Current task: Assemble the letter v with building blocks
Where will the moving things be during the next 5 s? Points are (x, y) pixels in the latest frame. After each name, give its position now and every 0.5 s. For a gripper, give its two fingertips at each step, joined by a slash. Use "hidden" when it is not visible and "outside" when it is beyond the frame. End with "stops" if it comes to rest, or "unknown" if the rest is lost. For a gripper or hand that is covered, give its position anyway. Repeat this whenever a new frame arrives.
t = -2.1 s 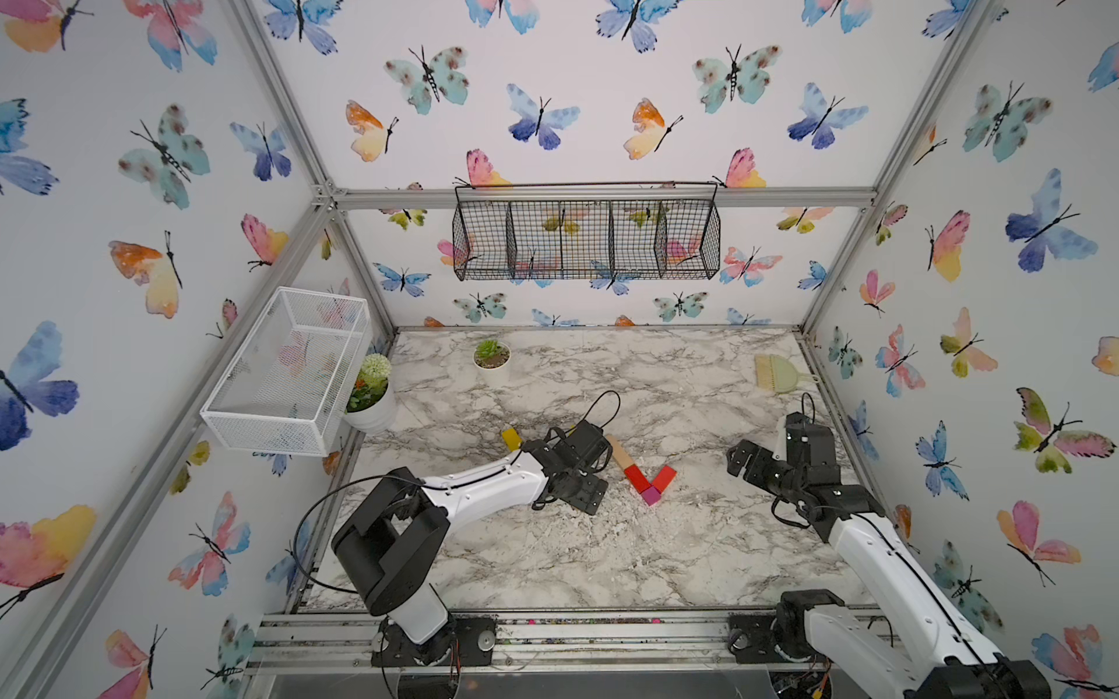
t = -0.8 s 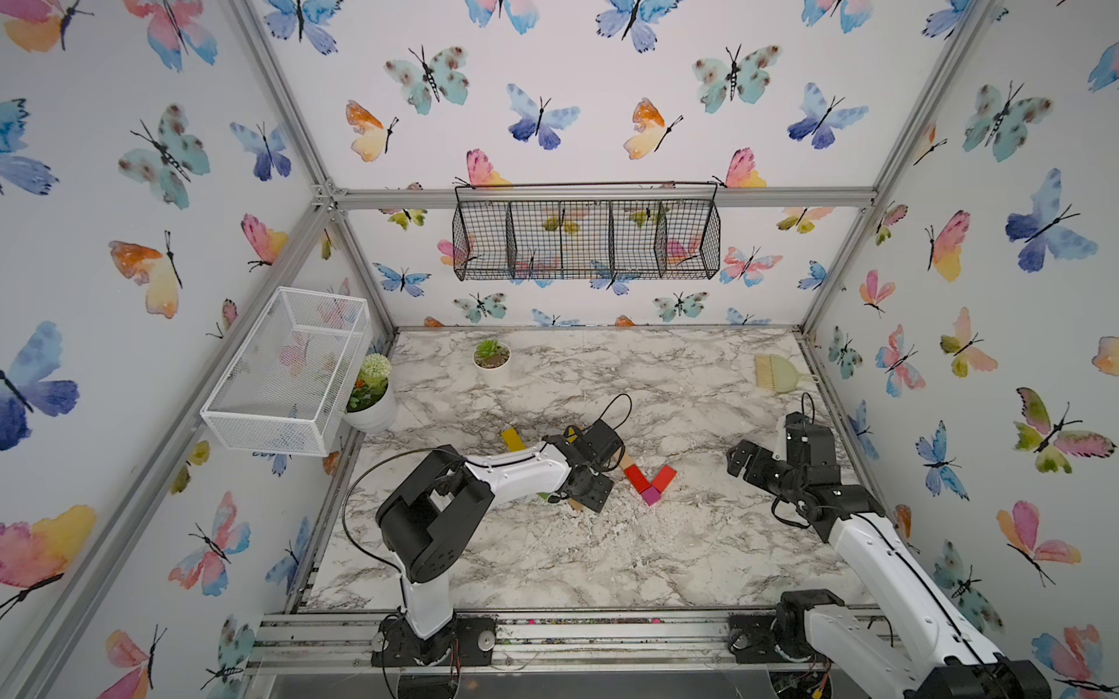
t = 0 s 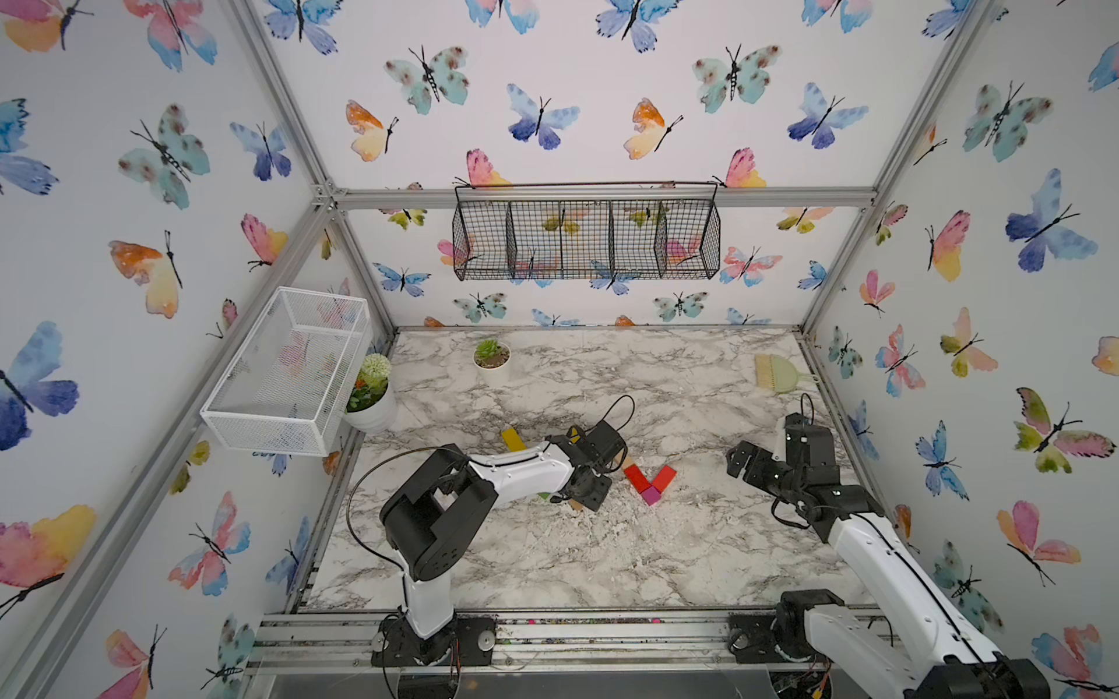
robot's left gripper: (579, 486)/(599, 497) (581, 489)/(596, 498) (582, 490)/(595, 497) (582, 485)/(595, 492) (594, 462)/(607, 470) (608, 444)/(621, 451) (624, 434)/(638, 441) (643, 436)/(656, 444) (656, 432)/(669, 439) (664, 435)/(677, 442) (672, 433)/(684, 440)

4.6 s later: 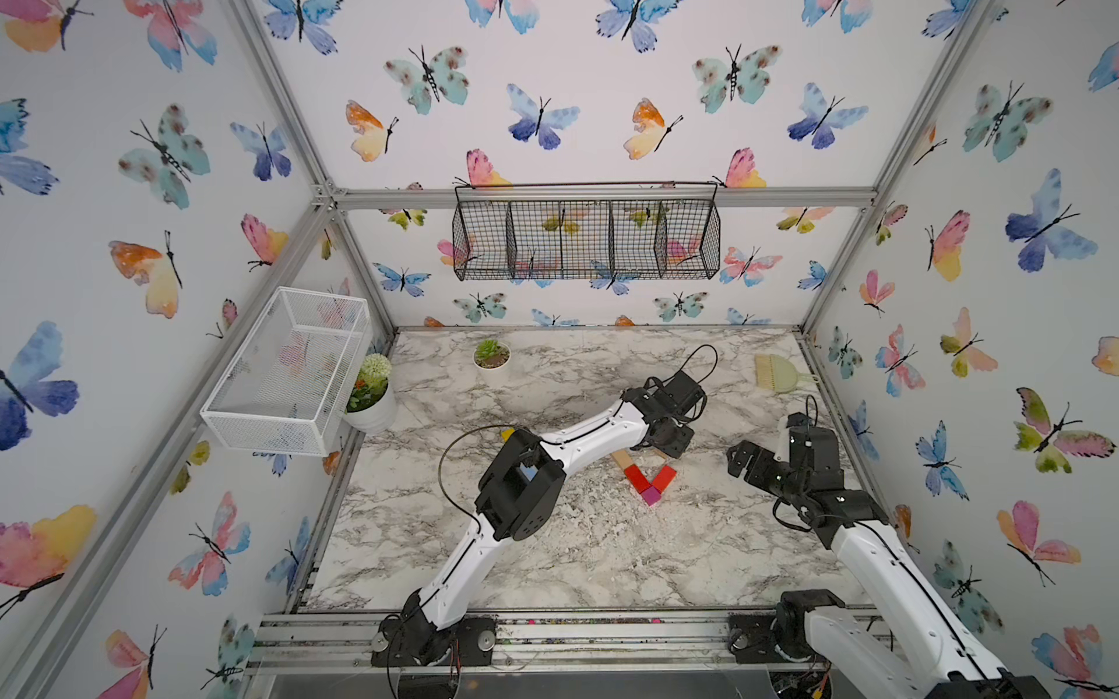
robot's left gripper: (666, 434)/(678, 442) (673, 433)/(685, 440) (674, 435)/(687, 442) (673, 443)/(686, 450) (672, 441)/(689, 450) (654, 425)/(686, 441) (600, 345)/(646, 358) (507, 369)/(557, 373) (484, 377)/(533, 376) stops
robot's right gripper: (728, 452)/(768, 471) (730, 452)/(769, 471) (729, 453)/(769, 473) (729, 454)/(769, 473) (729, 454)/(769, 473) (728, 452)/(768, 471) (713, 441)/(753, 457) (675, 439)/(716, 448) (658, 441)/(699, 446) stops

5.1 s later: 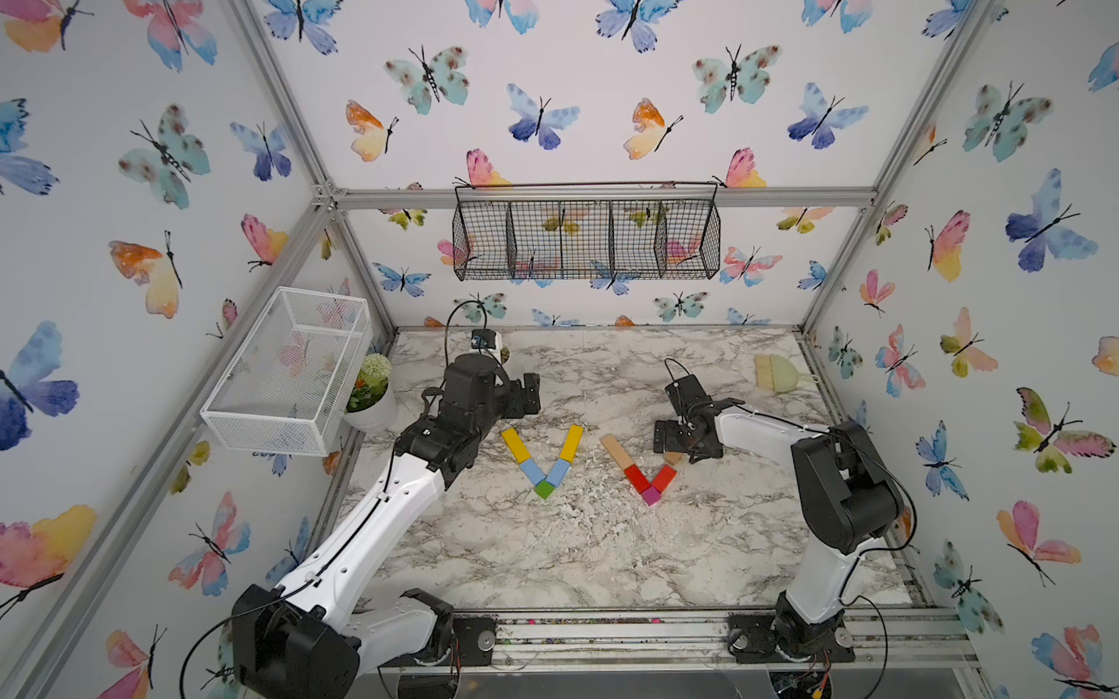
robot's right gripper: (659, 443)/(700, 447) (662, 451)/(704, 455) (664, 452)/(705, 456) (660, 442)/(702, 445) (656, 423)/(695, 425) (653, 426)/(692, 427) stops

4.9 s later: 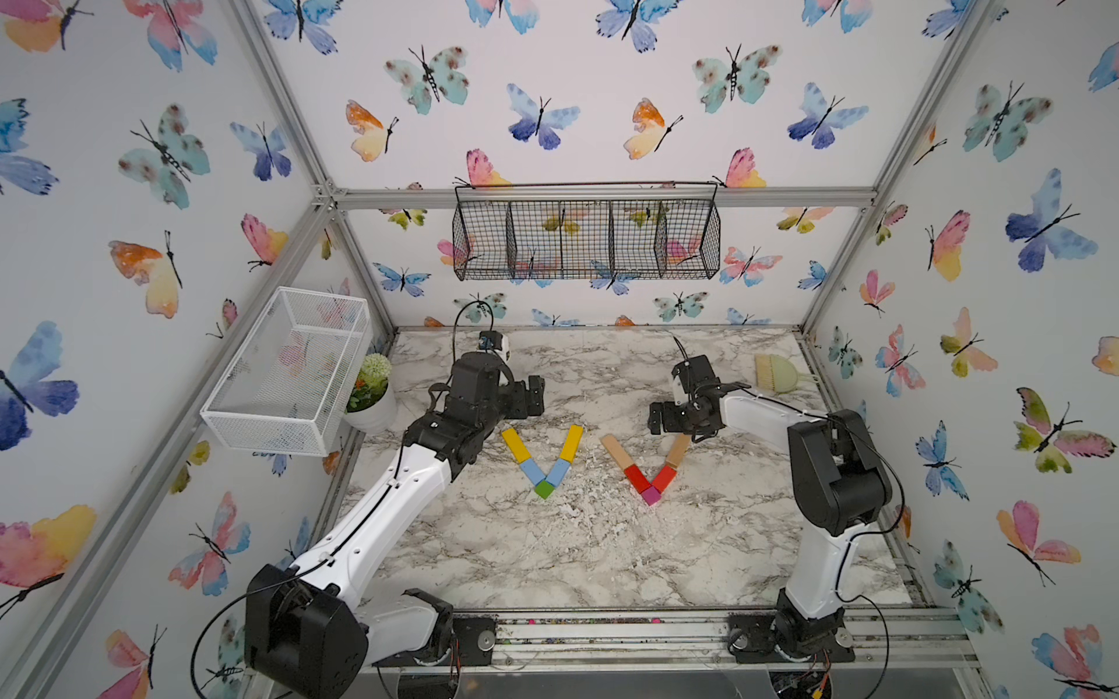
robot's left gripper: (495, 382)/(541, 382) (495, 382)/(541, 382) (496, 382)/(541, 382) (496, 382)/(542, 382) (498, 382)/(543, 381) (498, 381)/(543, 380) (498, 381)/(543, 380) (492, 379)/(538, 378) (459, 409)/(505, 404) (429, 422)/(474, 410) (408, 428)/(452, 411)
robot's right gripper: (648, 424)/(685, 426) (646, 430)/(683, 431) (648, 431)/(685, 432) (656, 435)/(697, 435) (658, 456)/(699, 455) (661, 456)/(702, 456) (662, 457)/(703, 457) (670, 441)/(712, 441) (711, 421)/(756, 428) (742, 417)/(787, 429) (738, 416)/(783, 424)

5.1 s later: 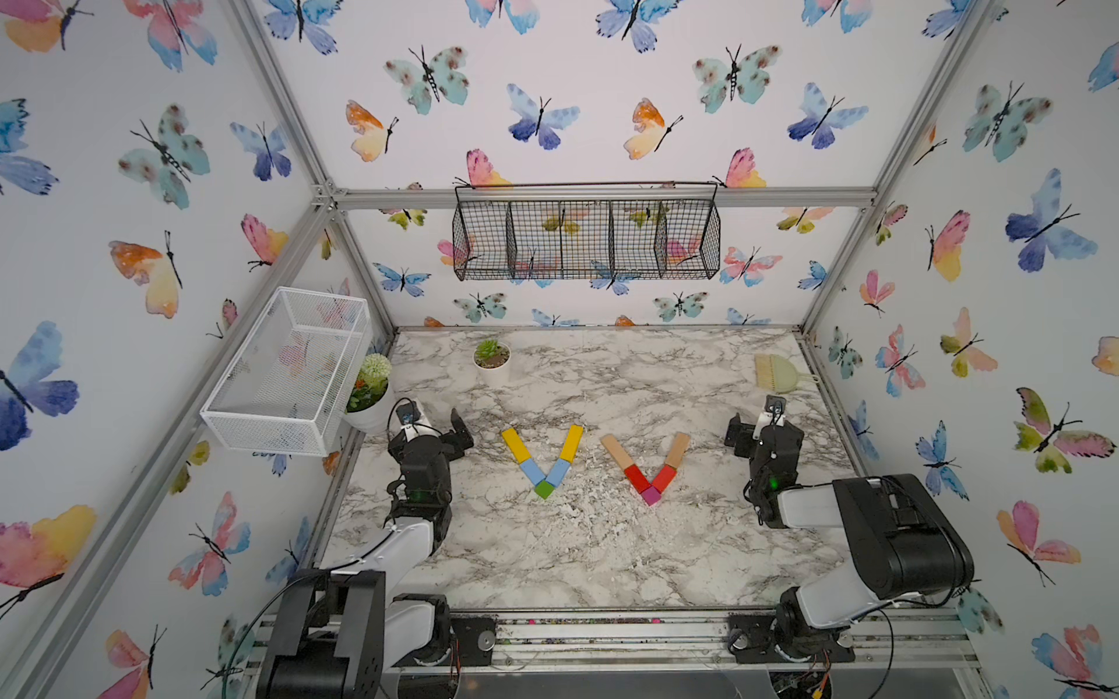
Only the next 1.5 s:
robot's left gripper: (409, 428)/(453, 412) (418, 452)/(464, 442) (420, 432)/(465, 426) (423, 433)/(468, 428)

